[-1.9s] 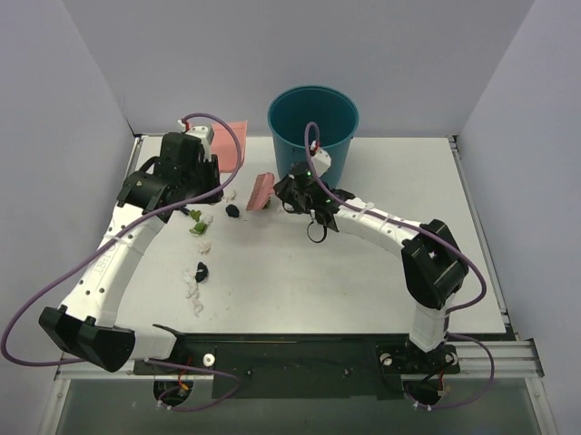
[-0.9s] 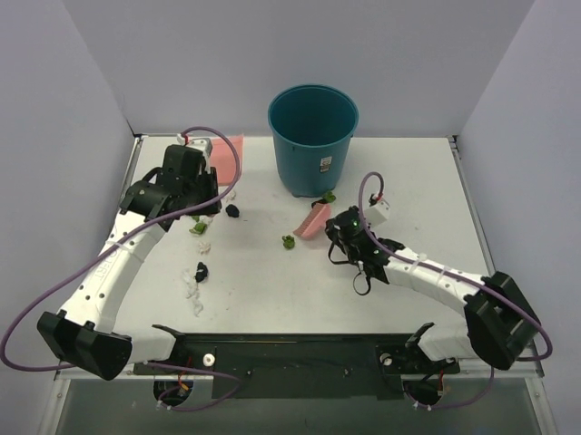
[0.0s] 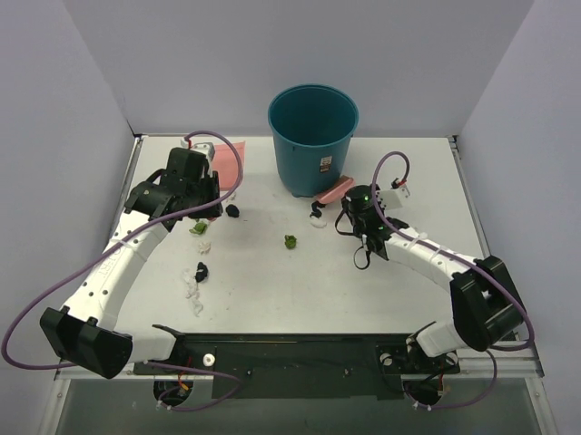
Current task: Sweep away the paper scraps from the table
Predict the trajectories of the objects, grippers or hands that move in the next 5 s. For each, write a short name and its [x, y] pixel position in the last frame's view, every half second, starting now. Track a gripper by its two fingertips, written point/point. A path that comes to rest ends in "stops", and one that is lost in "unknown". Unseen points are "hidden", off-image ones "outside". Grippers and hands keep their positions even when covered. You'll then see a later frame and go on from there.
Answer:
pink dustpan: [221, 171] [230, 188] [251, 215] [261, 240] [272, 261] [283, 263] [291, 257] [293, 251] [289, 241] [270, 207] [247, 164]
pink hand brush: [340, 192] [335, 209] [331, 215] [369, 202] [364, 212] [343, 213] [320, 216] [313, 225] [314, 222] [339, 223] [372, 226]
green paper scrap: [290, 241] [290, 241] [290, 241] [290, 241] [290, 241] [291, 242] [295, 241] [295, 243] [290, 236] [273, 204] [251, 164]
green paper scrap: hidden [333, 218] hidden [335, 217] [335, 217] [328, 219] [313, 228] [300, 239] [293, 233] [275, 201] [253, 161]
black paper scrap: [316, 209] [309, 217] [303, 227] [307, 226] [307, 226] [306, 226] hidden hidden hidden hidden hidden
white paper scrap: [318, 222] [313, 228] [312, 234] [312, 234] [312, 234] [312, 234] [308, 239] [301, 251] [296, 246] [278, 215] [257, 176]
robot's left gripper: [211, 210]/[222, 209] [217, 224]/[227, 224] [231, 248]/[241, 250] [232, 267]/[241, 271] [239, 285]/[247, 290] [250, 282]/[258, 287] [258, 278]/[266, 283] [262, 274]/[270, 279] [261, 266]/[270, 270] [251, 251]/[260, 255] [226, 205]/[237, 207]
robot's right gripper: [349, 194]/[350, 196] [347, 213]/[347, 215] [345, 221]/[346, 223] [372, 199]/[375, 199] [361, 210]/[364, 209] [342, 205]/[344, 203] [314, 211]/[315, 209] [307, 219]/[309, 217] [313, 216]/[315, 214] [339, 192]/[342, 191] [375, 215]/[379, 214]

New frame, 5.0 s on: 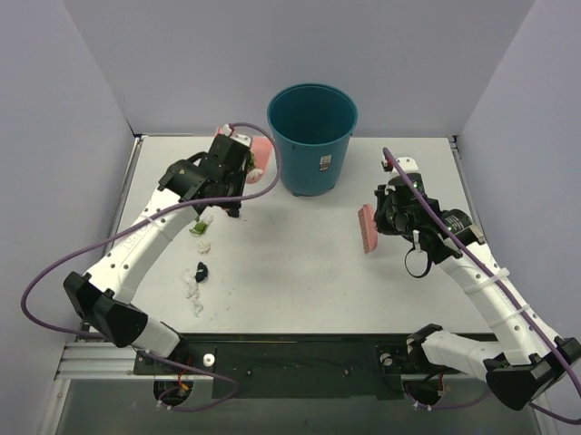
pink dustpan: [245, 161] [250, 95] [278, 69] [287, 80] [294, 88] [302, 92] [302, 86] [282, 69] [246, 74] [218, 111] [203, 143]
pink hand brush: [374, 227] [375, 233] [375, 235] [374, 235] [374, 235] [374, 235] [374, 235] [371, 230] [323, 220] [249, 256] [210, 278]
green paper scrap: [250, 161] hidden [289, 82] [296, 96] hidden hidden hidden hidden hidden hidden hidden
green paper scrap: [251, 158] hidden [299, 81] [302, 95] hidden hidden hidden hidden hidden hidden hidden
black paper scrap: hidden hidden [280, 78] [283, 94] hidden hidden hidden hidden hidden hidden hidden
robot's left gripper: [225, 199]/[235, 201] [230, 131]/[241, 134] [249, 104]/[256, 110] [256, 108]/[261, 115] [256, 106]/[260, 113] [265, 103]/[267, 110] [263, 96]/[264, 103] [245, 102]/[253, 109] [228, 122]/[239, 125] [199, 167]/[211, 167] [195, 187]/[207, 186]
robot's right gripper: [376, 217]/[379, 216] [377, 224]/[380, 224] [378, 225]/[381, 225] [377, 226]/[380, 226] [376, 226]/[380, 226] [377, 226]/[380, 225] [377, 226]/[380, 225] [376, 223]/[379, 223] [334, 214]/[337, 215] [246, 243]/[248, 243] [209, 271]/[212, 271]

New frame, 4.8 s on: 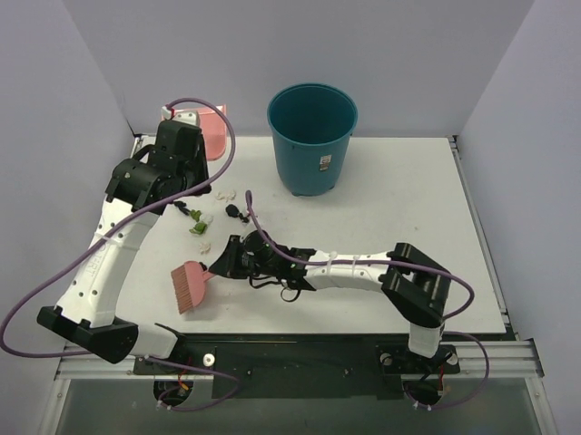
pink dustpan: [199, 138] [211, 154] [220, 173] [191, 173] [182, 179] [193, 194] [224, 218] [239, 250] [254, 286] [266, 306] [278, 293]
pink hand brush: [198, 283] [234, 269] [279, 254] [235, 236] [227, 238] [252, 244] [288, 243] [308, 227] [319, 213] [310, 209] [299, 219]
black paper scrap: [202, 269] [228, 253] [270, 237] hidden hidden hidden hidden [293, 233] stops
long white paper scrap: hidden [236, 284] hidden [281, 263] [281, 263] [281, 263] [285, 262] [288, 260] [290, 259] [290, 259] hidden
white paper scrap: [204, 247] [204, 247] [204, 247] hidden hidden hidden hidden [292, 247] [292, 247] [292, 247] hidden
green paper scrap: [198, 227] [198, 227] [198, 227] [198, 227] [213, 223] [226, 219] hidden [226, 219] stops
robot's left gripper: [194, 183]/[206, 182] [200, 197]/[211, 196] [210, 213]/[220, 213] [192, 219]/[203, 218] [167, 209]/[179, 207] [185, 233]/[196, 232] [215, 251]/[225, 251] [218, 282]/[229, 284] [227, 315]/[237, 319] [234, 328]/[243, 333] [248, 318]/[257, 323]
robot's right gripper: [211, 268]/[213, 268] [235, 262]/[237, 262] [297, 244]/[299, 244] [255, 221]/[257, 221] [211, 232]/[214, 233] [267, 239]/[269, 240] [308, 239]/[310, 240] [310, 207]/[313, 206] [325, 207]/[327, 206] [309, 200]/[311, 198] [295, 209]/[297, 207]

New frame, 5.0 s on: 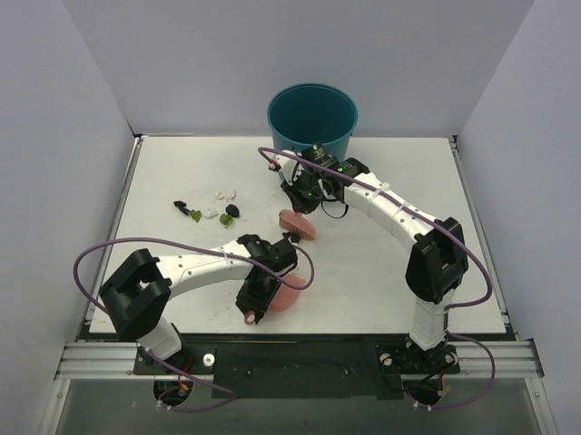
pink dustpan: [279, 292] [284, 278] [285, 258] [285, 244] [275, 221] [273, 178] [277, 132] [277, 90] [286, 76] [294, 78] [289, 73]
pink hand brush: [299, 219] [298, 235] [300, 229] [309, 213] [336, 200] [357, 218] [357, 241] [355, 248] [357, 248] [360, 245] [358, 238]
black paper scrap: [292, 237] hidden hidden hidden hidden [279, 143] hidden hidden [309, 92] hidden hidden
long white paper scrap: hidden [290, 279] hidden hidden [278, 216] [281, 186] [278, 140] [268, 101] [278, 87] hidden hidden
white paper scrap: hidden hidden hidden hidden [281, 211] [284, 182] [281, 137] [271, 98] [281, 87] hidden hidden
robot's left gripper: [248, 317]/[257, 322] [255, 304]/[263, 308] [258, 290]/[267, 294] [259, 275]/[268, 280] [248, 260]/[258, 264] [238, 222]/[248, 226] [250, 162]/[260, 166] [249, 132]/[259, 136] [257, 106]/[264, 112] [257, 104]/[261, 110] [257, 101]/[261, 107]
robot's right gripper: [295, 210]/[296, 208] [291, 228]/[292, 226] [297, 217]/[299, 215] [308, 197]/[310, 195] [336, 181]/[339, 179] [362, 206]/[365, 206] [363, 231]/[366, 230] [358, 237]/[361, 237] [357, 237]/[360, 236] [362, 233]/[365, 233] [363, 231]/[366, 231]

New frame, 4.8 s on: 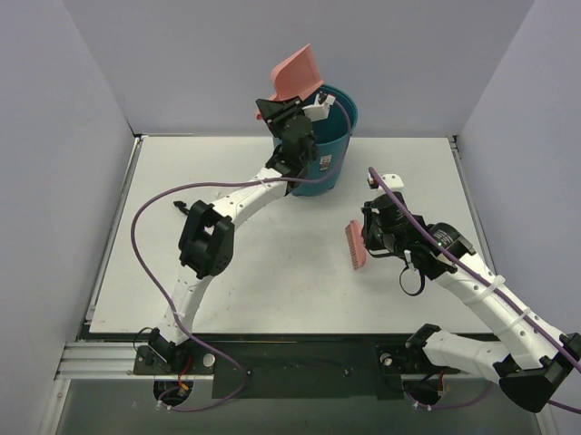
pink dustpan: [295, 77] [278, 66] [252, 61] [199, 81] [170, 89] [164, 92] [164, 94] [168, 98] [174, 104] [177, 109] [176, 112]
pink hand brush: [360, 243] [354, 228] [337, 213] [272, 199] [202, 187] [192, 197] [210, 199] [239, 202] [266, 213] [262, 217] [244, 213]
black paper scrap: hidden hidden [232, 210] [232, 210] [232, 210] hidden hidden hidden hidden [291, 217] hidden
black paper scrap: [181, 207] hidden hidden [181, 207] [181, 207] hidden hidden hidden hidden [276, 236] hidden
green paper scrap: hidden hidden hidden [195, 215] [195, 215] [195, 215] [206, 216] [220, 218] [230, 218] stops
white paper scrap: [226, 195] [226, 195] [226, 195] [226, 195] [226, 195] hidden hidden hidden [274, 197] stops
robot's left gripper: [258, 101]/[262, 107] [253, 98]/[258, 104] [234, 113]/[245, 118] [183, 134]/[195, 135] [170, 144]/[182, 144] [164, 147]/[177, 147] [163, 148]/[175, 148] [164, 148]/[177, 149] [173, 161]/[185, 162] stops
robot's right gripper: [363, 232]/[366, 232] [364, 227]/[368, 226] [350, 208]/[353, 208] [276, 199]/[279, 200] [216, 182]/[218, 183] [199, 189]/[201, 190] [216, 197]/[218, 198] [254, 196]/[255, 198] [284, 217]/[286, 219] [287, 218]/[289, 219] [251, 215]/[253, 217]

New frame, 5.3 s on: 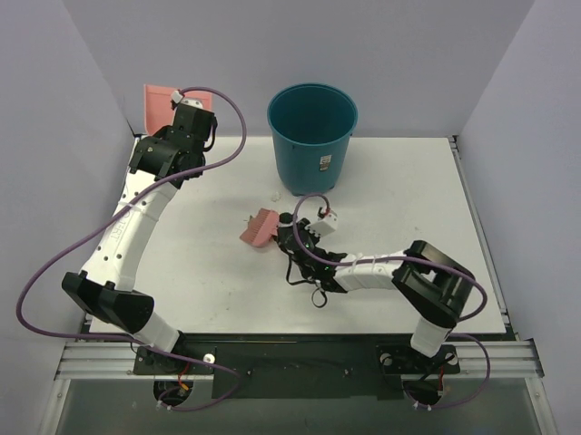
pink dustpan: [177, 114] [177, 114] [177, 114] [181, 119] [201, 151] [226, 209] [242, 243] [251, 264] [261, 273] [268, 267] [272, 260]
pink hand brush: [265, 229] [263, 200] [277, 198] [288, 213] [298, 223] [325, 198] [326, 224] [316, 214] [309, 210] [300, 214] [289, 224]
black paper scrap: [286, 218] hidden hidden [290, 221] hidden [290, 230] [290, 230] [290, 230] [290, 230] [287, 236] [281, 247]
black paper scrap: hidden [279, 233] [279, 233] [279, 235] [282, 247] [282, 247] [282, 247] [282, 247] [282, 247] [280, 252] [276, 262]
white paper scrap: [275, 197] hidden [275, 207] hidden hidden [290, 222] [290, 222] [290, 222] [290, 222] [286, 227] [278, 237]
robot's left gripper: [172, 166]/[183, 167] [172, 166]/[183, 167] [171, 167]/[183, 167] [172, 167]/[183, 168] [189, 190]/[199, 192] [203, 241]/[213, 243] [214, 272]/[224, 275] [222, 288]/[232, 292] [231, 297]/[240, 301] [239, 289]/[247, 293] [241, 283]/[249, 287]
robot's right gripper: [279, 229]/[281, 230] [279, 203]/[281, 205] [288, 197]/[289, 199] [304, 216]/[305, 218] [312, 231]/[313, 233] [342, 194]/[345, 195] [327, 216]/[330, 215] [314, 203]/[316, 202] [306, 198]/[308, 197] [296, 197]/[298, 196] [282, 211]/[283, 209]

